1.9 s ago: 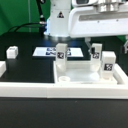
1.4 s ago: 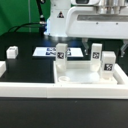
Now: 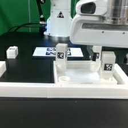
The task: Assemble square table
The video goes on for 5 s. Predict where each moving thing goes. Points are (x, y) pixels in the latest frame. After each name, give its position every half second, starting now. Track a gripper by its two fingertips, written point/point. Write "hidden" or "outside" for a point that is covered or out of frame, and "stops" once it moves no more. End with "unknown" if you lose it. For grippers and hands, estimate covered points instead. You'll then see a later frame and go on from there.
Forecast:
white square tabletop: (84, 74) (84, 74) (86, 74) (90, 74) (93, 75) stops
white table leg: (108, 66) (108, 66) (108, 67) (111, 67) (115, 67) (116, 67) stops
white table leg: (61, 57) (61, 57) (64, 57) (69, 57) (70, 58) stops
white table leg: (96, 57) (96, 57) (99, 58) (103, 58) (105, 58) stops
gripper: (96, 61)/(122, 63) (101, 62)/(117, 63) (103, 62)/(114, 63) (104, 63)/(114, 65) (112, 62)/(118, 65) (115, 62)/(118, 65) (107, 60)/(127, 64) (106, 60)/outside (106, 62)/outside (113, 62)/(124, 64) (116, 62)/(122, 66)

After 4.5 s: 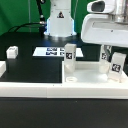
gripper: (113, 62)/(124, 64) (116, 62)/(122, 66) (116, 63)/(119, 66) (109, 64)/outside (105, 63)/outside (113, 64)/(124, 65) (113, 63)/(123, 67) (115, 63)/(118, 68) (110, 63)/(124, 70) (103, 65)/(127, 70) (108, 65)/outside

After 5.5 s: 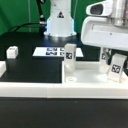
white table leg: (117, 68) (116, 69) (115, 69) (115, 69) (115, 69) (115, 69) (114, 69) (113, 69) (113, 69) stops
gripper: (112, 65)/(124, 67) (110, 65)/(118, 69) (113, 65)/(115, 69) (111, 64)/(125, 71) (106, 65)/(127, 70) (102, 67)/(127, 68) (109, 67)/(120, 68) (112, 67)/(119, 70) (119, 66)/(118, 71) (117, 65)/(119, 74) (114, 62)/(127, 71)

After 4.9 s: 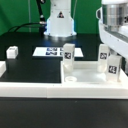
gripper: (115, 62)/(127, 71) (105, 65)/(127, 70) (106, 67)/(125, 71) (112, 67)/(120, 70) (117, 69)/(118, 73) (121, 70)/(119, 73) (119, 70)/(118, 73) (116, 64)/(127, 70) (105, 66)/outside (106, 68)/(127, 69) (107, 69)/(118, 71)

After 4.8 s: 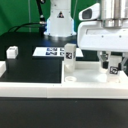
gripper: (107, 68)/(119, 70) (107, 71)/(108, 71) (106, 72)/(106, 72) (101, 70)/(111, 74) (98, 69)/(114, 75) (90, 64)/(107, 67) (59, 40)/(76, 40) (43, 44)/(66, 43) (12, 43)/(35, 43) (11, 44)/(34, 44) (1, 48)/(19, 48)

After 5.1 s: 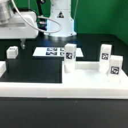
white table leg: (12, 52) (12, 52) (12, 52) (13, 52) (14, 52) (15, 52) (15, 48) (16, 34) (15, 31) (19, 26) (24, 20)
gripper: (1, 49)/(19, 48) outside/(14, 49) outside/(15, 47) (6, 50)/(22, 50) (8, 50)/(20, 51) (11, 50)/(18, 51) (9, 46)/(17, 46) (11, 34)/(19, 34) (8, 24)/(17, 23) (13, 15)/(23, 15) (21, 16)/(32, 17)

